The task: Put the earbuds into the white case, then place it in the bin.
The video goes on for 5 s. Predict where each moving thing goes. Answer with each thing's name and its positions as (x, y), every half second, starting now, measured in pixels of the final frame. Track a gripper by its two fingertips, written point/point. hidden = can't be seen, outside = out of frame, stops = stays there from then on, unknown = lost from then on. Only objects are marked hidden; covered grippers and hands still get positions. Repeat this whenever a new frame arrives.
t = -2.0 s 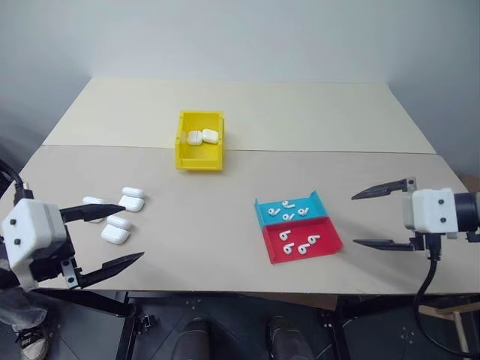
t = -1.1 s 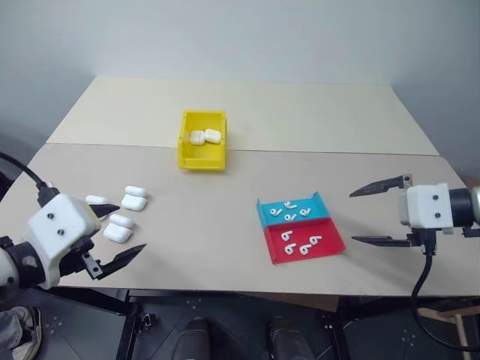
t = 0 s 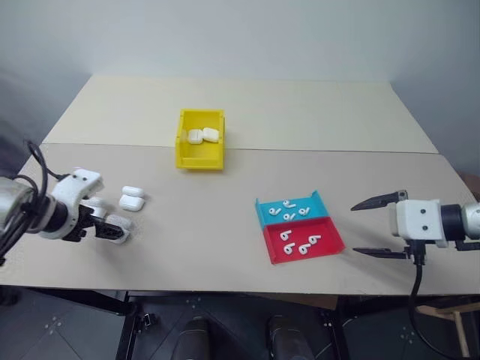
white earbud case: (116, 229) (116, 229) (116, 229) (166, 190) (199, 177) (217, 218) (217, 218) (218, 217) (219, 216) (219, 213) (233, 203)
white earbud: (313, 239) (313, 239) (313, 239) (313, 239) (313, 239) (313, 239) hidden hidden hidden hidden (307, 155)
left gripper: (107, 217)/(124, 233) (115, 220)/(135, 239) (112, 224)/(130, 236) (155, 188)/(179, 204) (188, 169)/(215, 191) (209, 207)/(231, 235) (210, 206)/(232, 234) (211, 206)/(233, 233) (211, 205)/(234, 232) (211, 201)/(235, 229) (227, 190)/(251, 226)
right gripper: (350, 209)/(353, 249) (351, 208)/(353, 248) (349, 205)/(350, 245) (353, 190)/(356, 232) (321, 221)/(333, 254) (313, 227)/(320, 250) (312, 230)/(318, 248) (312, 233)/(317, 246) (311, 236)/(316, 244) (309, 232)/(313, 241) (304, 146)/(302, 161)

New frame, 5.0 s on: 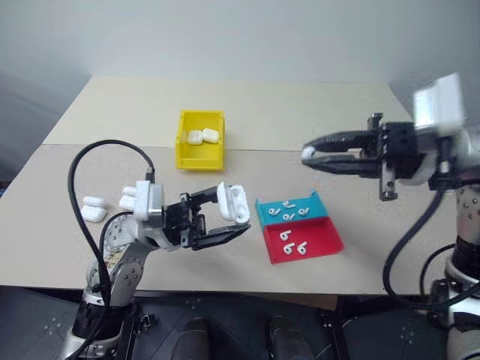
white earbud case: (233, 203) (247, 203) (249, 203) (250, 202) (251, 203) (241, 213) (214, 235) (216, 236) (221, 238) stops
white earbud: (307, 155) (287, 155) (263, 176) (252, 185) (254, 191) (244, 204) (217, 225) (218, 226) (223, 228) stops
left gripper: (227, 190)/(251, 226) (240, 190)/(261, 227) (242, 189)/(263, 228) (242, 189)/(263, 228) (243, 189)/(264, 228) (234, 199)/(253, 236) (209, 220)/(224, 254) (211, 222)/(227, 254) (215, 223)/(232, 256) stops
right gripper: (304, 146)/(302, 161) (281, 145)/(280, 164) (256, 167)/(257, 185) (246, 177)/(247, 194) (249, 180)/(251, 200) (260, 179)/(262, 201) (282, 176)/(283, 191) (293, 199)/(299, 212) (296, 203)/(302, 214) stops

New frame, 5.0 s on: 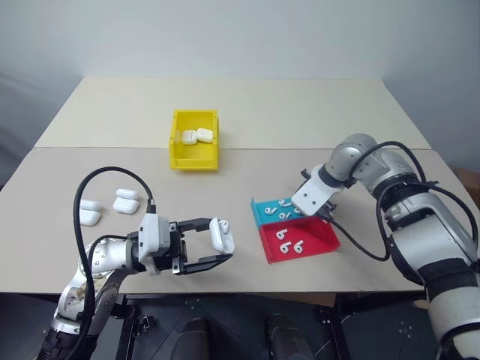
white earbud case: (221, 236) (222, 236) (223, 236) (223, 236) (225, 231) (235, 216) (252, 195) (255, 194) (259, 193) (260, 193) (263, 191)
white earbud: (223, 226) (224, 227) (225, 227) (226, 227) (227, 221) (238, 206) (255, 185) (259, 184) (263, 183) stops
white earbud: (299, 210) (299, 210) (299, 210) (299, 210) (295, 203) (299, 176) (299, 163) (286, 176) (273, 190) (267, 197) (270, 199)
left gripper: (217, 222)/(233, 255) (217, 222)/(233, 255) (218, 223)/(234, 255) (219, 223)/(235, 255) (220, 217)/(237, 250) (230, 203)/(248, 236) (245, 181)/(265, 217) (249, 180)/(268, 216) (253, 180)/(272, 215) (254, 179)/(273, 215) (257, 178)/(276, 213)
right gripper: (294, 205)/(300, 214) (294, 205)/(300, 214) (294, 205)/(300, 214) (294, 206)/(299, 214) (291, 200)/(296, 207) (296, 172)/(298, 182) (298, 156)/(294, 169) (286, 170)/(281, 182) (273, 183)/(268, 195) (268, 189)/(263, 204) (263, 188)/(260, 204)

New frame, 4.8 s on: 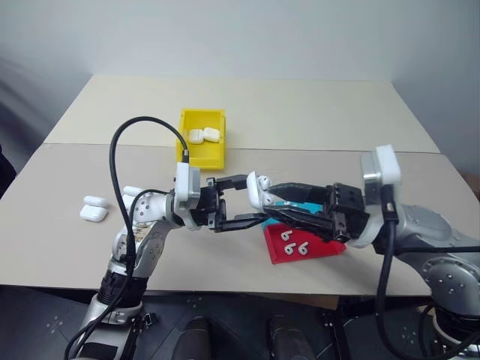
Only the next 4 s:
white earbud case: (260, 193) (268, 189) (276, 185) (279, 185) (276, 175) (231, 137) hidden (204, 148) (203, 148)
white earbud: (267, 200) (275, 197) (283, 195) hidden hidden hidden hidden hidden hidden
left gripper: (254, 179)/(273, 215) (261, 175)/(281, 210) (268, 172)/(289, 205) (272, 172)/(288, 205) (268, 163)/(283, 194) (222, 131)/(240, 148) (193, 126)/(216, 130) (193, 121)/(218, 129) (185, 129)/(209, 150)
right gripper: (268, 190)/(263, 209) (257, 186)/(255, 197) (246, 182)/(247, 185) (256, 182)/(257, 185) (271, 158)/(273, 161) (288, 146)/(290, 149) (300, 151)/(301, 154) (311, 168)/(312, 171) (326, 191)/(327, 193)

